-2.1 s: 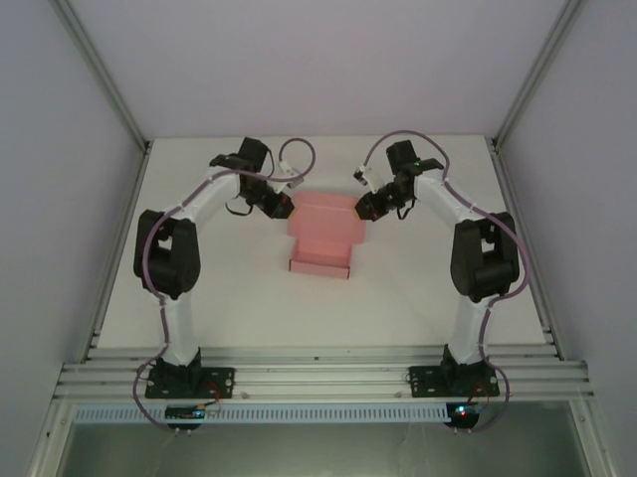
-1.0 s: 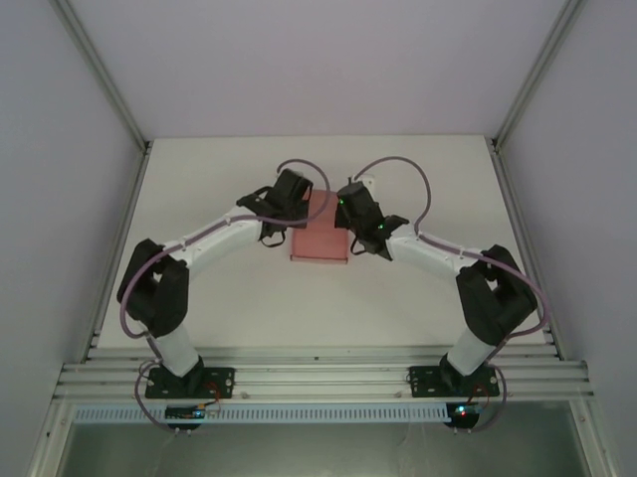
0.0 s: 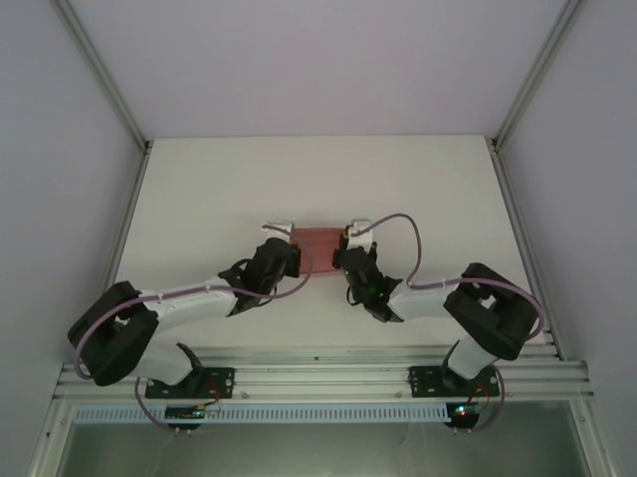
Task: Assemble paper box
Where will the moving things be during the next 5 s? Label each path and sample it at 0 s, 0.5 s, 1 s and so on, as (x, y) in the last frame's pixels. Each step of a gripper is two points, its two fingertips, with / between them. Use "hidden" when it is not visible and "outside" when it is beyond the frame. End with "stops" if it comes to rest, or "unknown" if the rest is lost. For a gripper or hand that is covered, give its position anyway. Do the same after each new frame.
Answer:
robot's left gripper: (294, 243)/(294, 243) (296, 265)/(296, 265) (282, 274)/(298, 278) (271, 261)/(304, 269) (254, 229)/(287, 222) (281, 249)/(308, 241) (294, 258)/(308, 253) (292, 256)/(298, 252) (294, 255)/(296, 253) (294, 253)/(297, 250) (274, 213)/(299, 217)
robot's right gripper: (346, 231)/(347, 231) (346, 245)/(347, 245) (350, 259)/(351, 259) (346, 262)/(363, 257) (344, 240)/(379, 229) (341, 242)/(368, 242) (342, 256)/(356, 257) (343, 242)/(370, 248) (335, 245)/(357, 254) (332, 242)/(339, 247) (344, 233)/(350, 242)

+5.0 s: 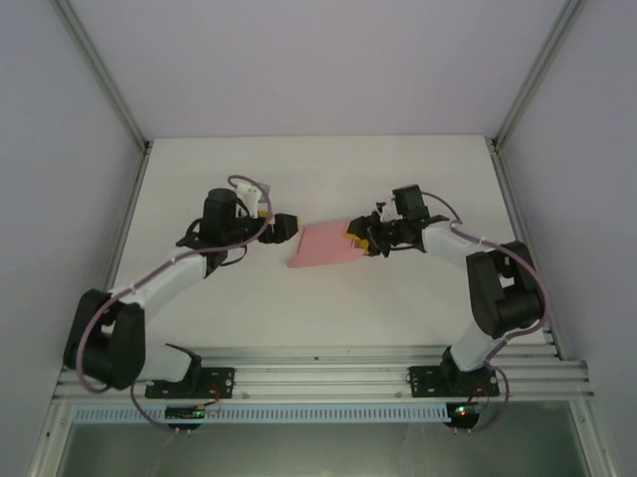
pink paper box: (328, 243) (333, 244) (338, 244) (329, 246) (320, 247) (313, 248) (313, 250) stops
robot's left gripper: (274, 213)/(299, 217) (315, 228)/(331, 263) (327, 227)/(333, 257) (329, 230)/(331, 246) (316, 233)/(317, 246) (308, 246)/(310, 257) (309, 247)/(310, 259) (311, 246)/(313, 261) stops
robot's right gripper: (344, 234)/(350, 242) (352, 231)/(358, 242) (352, 231)/(356, 243) (354, 229)/(359, 244) (374, 208)/(392, 231) (351, 232)/(379, 219) (345, 242)/(361, 223) (341, 235)/(350, 223) (343, 230)/(343, 230) (343, 230)/(343, 230) (344, 235)/(344, 235)

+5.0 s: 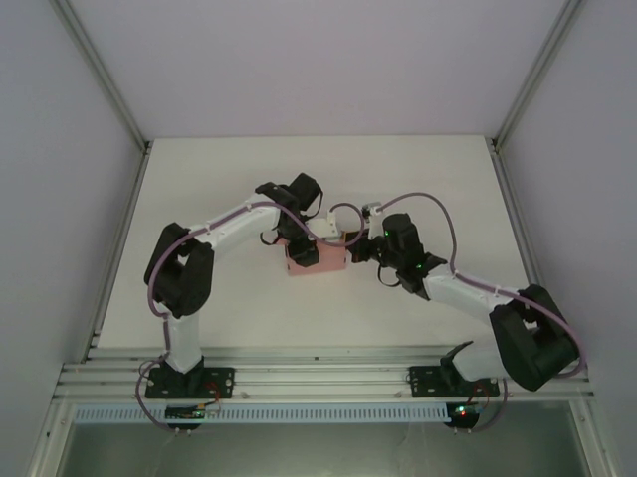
robot's left gripper: (312, 245)/(316, 259) (313, 242)/(317, 257) (303, 221)/(316, 254) (252, 216)/(274, 237) (266, 224)/(275, 233) (272, 228)/(276, 232) (267, 237)/(282, 246) (278, 234)/(290, 240) (284, 234)/(293, 238) (289, 252)/(297, 257) (291, 256)/(300, 261)

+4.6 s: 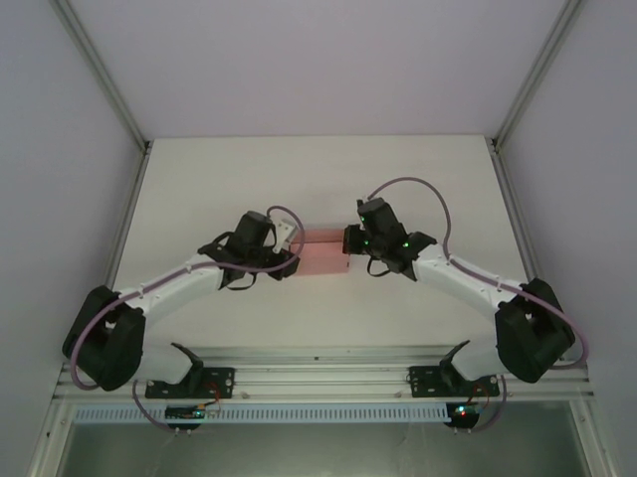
robot's left gripper: (290, 255)/(299, 259) (292, 257)/(300, 261) (292, 261)/(302, 266) (270, 239)/(291, 246) (273, 233)/(287, 242) (280, 235)/(289, 242) (280, 239)/(288, 247) (286, 244)/(288, 247) stops
robot's right gripper: (345, 234)/(345, 234) (348, 239)/(349, 239) (348, 239)/(348, 239) (346, 241)/(346, 241) (346, 242)/(346, 242) (344, 243)/(345, 243) (344, 243)/(345, 243) (344, 242)/(344, 242) (343, 244)/(343, 244) (341, 249)/(342, 249) (343, 251)/(343, 251)

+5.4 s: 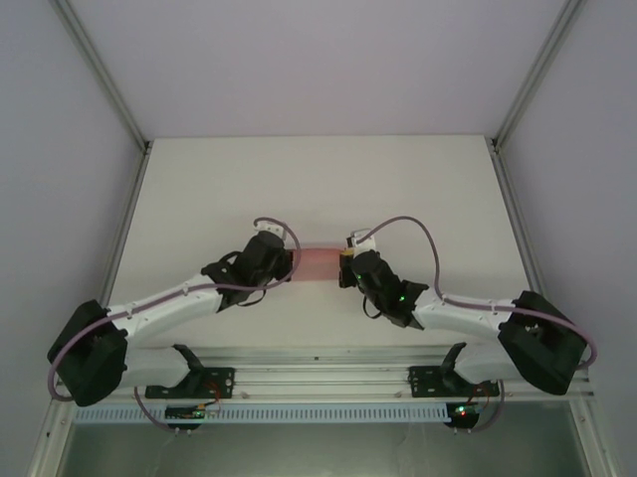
pink paper box: (317, 263) (322, 266) (327, 270) (330, 273) (328, 278) (327, 277) (325, 274) (323, 270) stops
robot's left gripper: (288, 254)/(288, 254) (290, 253)/(290, 253) (296, 253)/(296, 253) (285, 259)/(303, 266) (278, 263)/(308, 284) (274, 252)/(305, 261) (282, 264)/(300, 265) (297, 264)/(299, 264) (296, 271)/(300, 270) (292, 255)/(305, 251) (298, 266)/(298, 265)
robot's right gripper: (343, 254)/(343, 254) (339, 257)/(356, 253) (344, 243)/(359, 243) (347, 254)/(361, 255) (346, 255)/(358, 256) (344, 254)/(355, 255) stops

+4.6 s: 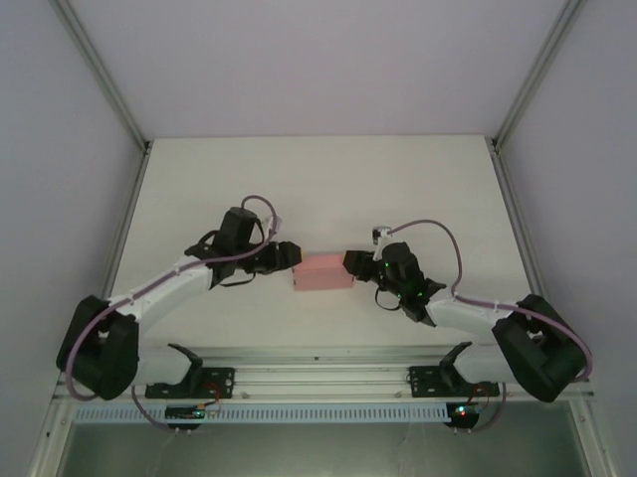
pink paper box: (323, 271) (324, 268) (324, 265) (324, 266) (324, 265) (324, 256) (327, 246) (332, 240) (334, 243) stops
robot's left gripper: (291, 259)/(304, 255) (298, 265)/(298, 265) (293, 261)/(302, 260) (259, 223)/(290, 220) (193, 230)/(229, 220) (187, 235)/(223, 225) (183, 235)/(220, 224) (183, 235)/(220, 224) (184, 234)/(221, 224) (177, 243)/(213, 237) (174, 233)/(210, 227)
robot's right gripper: (345, 254)/(353, 254) (345, 255)/(352, 254) (343, 247)/(352, 245) (332, 235)/(359, 224) (319, 271)/(319, 236) (322, 274)/(320, 258) (324, 237)/(324, 224) (331, 249)/(331, 229) (334, 276)/(337, 239) (405, 228)/(440, 218) (415, 233)/(448, 231)

